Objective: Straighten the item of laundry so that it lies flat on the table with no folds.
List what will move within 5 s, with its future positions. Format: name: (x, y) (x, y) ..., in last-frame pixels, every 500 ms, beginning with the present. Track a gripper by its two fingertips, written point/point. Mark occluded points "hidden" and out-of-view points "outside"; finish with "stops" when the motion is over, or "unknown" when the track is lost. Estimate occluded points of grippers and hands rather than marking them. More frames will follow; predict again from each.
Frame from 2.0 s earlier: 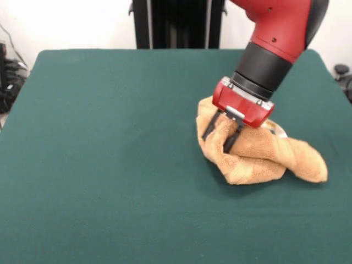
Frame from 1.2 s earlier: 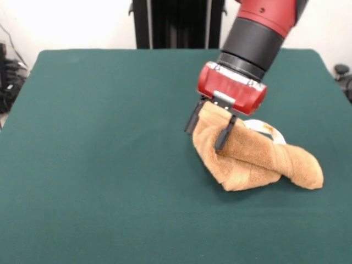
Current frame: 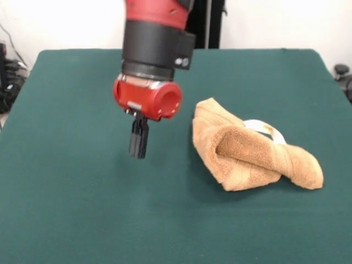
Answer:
orange towel with white tag: (252, 150) (252, 150) (252, 150) (276, 136) (297, 114) (310, 113) stops
robot gripper: (134, 156)/(140, 158) (146, 161)/(161, 169) (199, 164)/(213, 170) (255, 151)/(263, 156) (306, 117)/(319, 121) (333, 102)/(351, 104) (331, 105)/(351, 106) (325, 91)/(351, 95) (277, 86)/(307, 95) (242, 98)/(271, 110) (216, 138)/(239, 150)

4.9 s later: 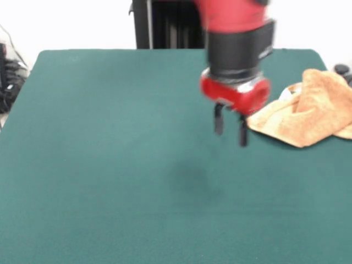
orange towel with white tag: (309, 111) (309, 111) (309, 111) (314, 109) (321, 106) (318, 105) (315, 104) stops
robot gripper: (219, 134)/(244, 146) (204, 151)/(219, 163) (253, 146)/(268, 157) (305, 131)/(322, 141) (331, 121)/(348, 130) (317, 123)/(341, 129) (286, 125)/(315, 130) (236, 127)/(266, 137) (199, 144)/(222, 155) (216, 146)/(223, 153) (285, 104)/(295, 110)

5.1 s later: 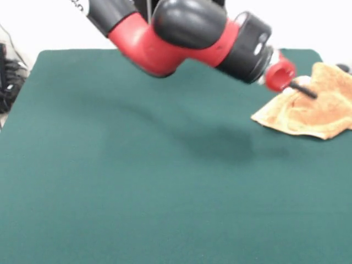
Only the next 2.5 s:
robot gripper: (306, 92)/(316, 97) (261, 83)/(282, 87) (196, 75)/(220, 81) (156, 54)/(173, 60) (131, 38)/(140, 44) outside

